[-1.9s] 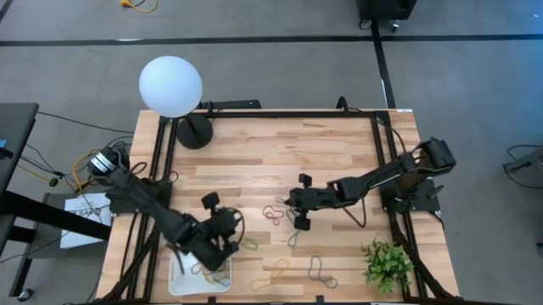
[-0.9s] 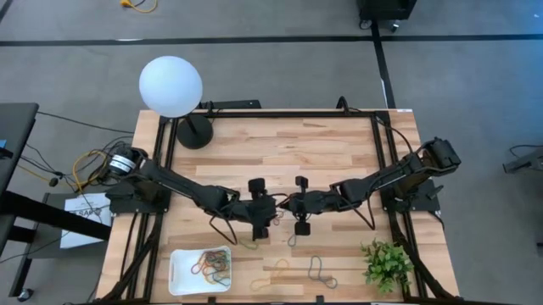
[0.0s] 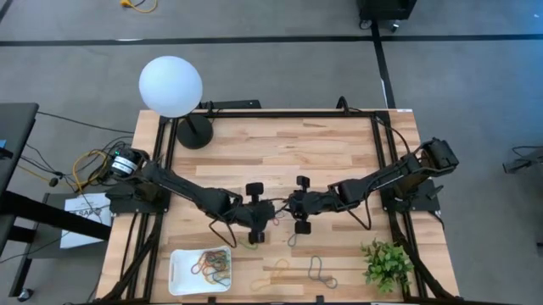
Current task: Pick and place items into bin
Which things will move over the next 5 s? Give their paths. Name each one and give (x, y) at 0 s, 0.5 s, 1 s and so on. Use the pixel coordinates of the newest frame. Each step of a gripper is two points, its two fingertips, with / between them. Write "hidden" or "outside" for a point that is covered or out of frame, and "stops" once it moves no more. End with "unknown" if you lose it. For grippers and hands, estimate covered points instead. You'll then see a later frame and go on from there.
blue rubber band: (278, 213) (234, 245) (220, 257) (219, 263) hidden (212, 269) stops
teal rubber band: (295, 235) (295, 235) (295, 235) (295, 235) (295, 235) (295, 235) (295, 235) (293, 232) (280, 219) stops
robot's left gripper: (272, 213)/(272, 213) (220, 247)/(220, 247) (201, 270)/(201, 271) (203, 261)/(205, 268) (237, 213)/(241, 219) (241, 202)/(244, 208) (240, 204)/(244, 210) (240, 203)/(244, 209) (251, 204)/(254, 211) (261, 208)/(264, 221) (269, 209)/(271, 222)
robot's right gripper: (283, 209)/(283, 203) (288, 209)/(288, 201) (288, 208)/(289, 201) (288, 208)/(289, 201) (299, 209)/(300, 203) (302, 231)/(301, 224) (300, 237)/(298, 231) (298, 234)/(298, 233) (274, 214)/(274, 214) stops

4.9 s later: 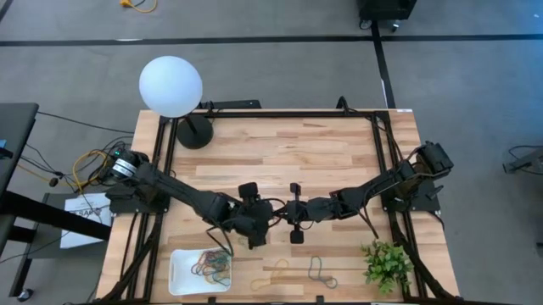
teal rubber band: (277, 219) (277, 219) (277, 219) hidden hidden hidden hidden (217, 263) hidden hidden (214, 264)
red rubber band: (272, 214) (272, 214) (272, 214) (272, 214) (272, 214) (272, 214) (272, 214) (272, 214) (272, 215) (269, 228) (271, 225)
robot's left gripper: (267, 206)/(269, 219) (271, 209)/(271, 218) (271, 209)/(272, 213) (264, 225)/(264, 225) (209, 275)/(209, 275) (190, 262)/(191, 263) (193, 255)/(195, 261) (200, 251)/(202, 256) (209, 249)/(211, 254) (243, 223)/(245, 228) (261, 218)/(264, 229)
robot's right gripper: (271, 214)/(271, 214) (273, 214)/(273, 214) (273, 214)/(273, 214) (276, 216)/(276, 211) (279, 217)/(279, 210) (279, 217)/(279, 210) (278, 220)/(278, 213) (268, 224)/(268, 215) (267, 216)/(268, 215) (264, 227)/(264, 227) (269, 223)/(269, 223)

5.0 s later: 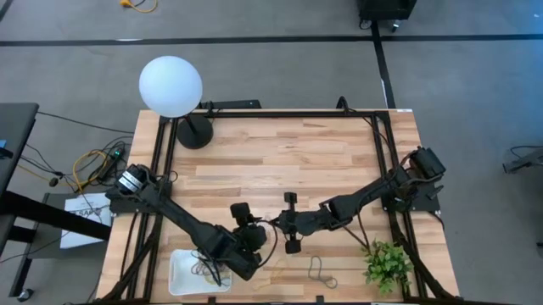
red rubber band: (271, 225) (269, 227) (271, 226) (271, 226) (273, 226) (274, 227) (275, 227) (262, 234) (240, 246) (212, 262) (212, 264)
robot's left gripper: (261, 218)/(264, 229) (263, 213)/(266, 225) (264, 217)/(265, 219) (266, 218)/(266, 219) (267, 214)/(268, 222) (269, 218)/(270, 222) (267, 223)/(267, 224) (256, 232)/(256, 232) (225, 249)/(225, 249) (193, 281)/(193, 281) (197, 264)/(197, 264)
robot's right gripper: (269, 223)/(269, 223) (267, 227)/(267, 227) (266, 225)/(266, 224) (267, 224)/(267, 219) (267, 223)/(266, 219) (266, 229)/(266, 225) (267, 223)/(267, 219) (271, 215)/(271, 211) stops

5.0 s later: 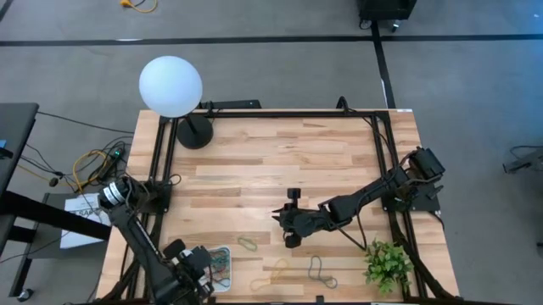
light green rubber band: (248, 244) (248, 244) (248, 244) (246, 246) (249, 246) (262, 242) (264, 238) (265, 236) (269, 231) stops
robot's left gripper: (197, 264)/(197, 264) (209, 250)/(212, 255) (227, 234)/(230, 240) (228, 234)/(231, 239) (230, 234)/(233, 240) (238, 227)/(241, 233) (258, 229)/(261, 238) (260, 225)/(263, 235) (225, 215)/(228, 224) (242, 230)/(246, 240) (263, 234)/(266, 245)
robot's right gripper: (273, 216)/(273, 212) (267, 234)/(267, 230) (251, 246)/(249, 236) (250, 247)/(249, 239) (250, 245)/(249, 245) (262, 235)/(262, 235) (266, 230)/(266, 230) (265, 227)/(265, 227) (271, 223)/(271, 223) (269, 226)/(269, 226) (264, 235)/(264, 235)

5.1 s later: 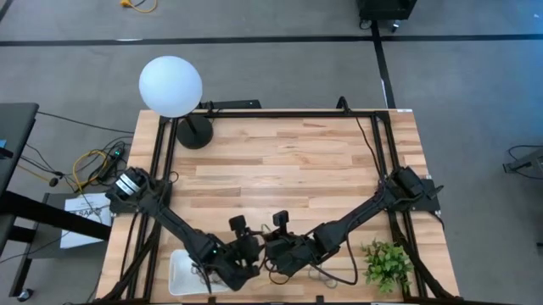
light green rubber band: (265, 230) (264, 231) (264, 235) (264, 238) (241, 253) (222, 256) hidden hidden hidden hidden hidden
yellow rubber band: (271, 275) (271, 275) (271, 275) (271, 275) (271, 275) (271, 275) (271, 275) (271, 275) (276, 274) (284, 271) (288, 270)
robot's left gripper: (264, 233)/(267, 243) (263, 234)/(266, 245) (265, 235)/(267, 244) (264, 238)/(264, 238) (242, 267)/(242, 267) (210, 270)/(211, 271) (215, 253)/(218, 259) (233, 243)/(236, 249) (243, 235)/(246, 241) (258, 237)/(261, 244) (260, 235)/(263, 242)
robot's right gripper: (263, 235)/(263, 235) (266, 231)/(266, 231) (264, 238)/(264, 238) (266, 239)/(265, 234) (271, 239)/(270, 231) (274, 236)/(273, 229) (280, 251)/(278, 244) (282, 262)/(281, 254) (282, 267)/(281, 259) (284, 264)/(285, 256) (284, 269)/(286, 262)

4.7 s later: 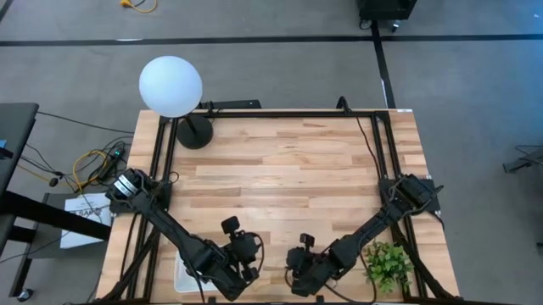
yellow rubber band: (288, 269) (288, 270) (286, 269) (283, 267) (278, 270) (273, 274) stops
robot's left gripper: (259, 236)/(261, 242) (260, 235)/(263, 242) (260, 236)/(263, 242) (260, 236)/(263, 243) (259, 236)/(262, 243) (268, 255)/(269, 263) (266, 269)/(266, 278) (269, 257)/(269, 270) (269, 265)/(269, 270) (265, 279)/(265, 279) (260, 268)/(260, 273)
robot's right gripper: (286, 268)/(287, 261) (283, 268)/(285, 260) (283, 261)/(285, 252) (283, 261)/(285, 254) (280, 259)/(280, 259) (269, 267)/(269, 267) (271, 266)/(271, 266) (268, 268)/(268, 268) (268, 268)/(269, 268) (274, 268)/(276, 260) (267, 270)/(269, 261)

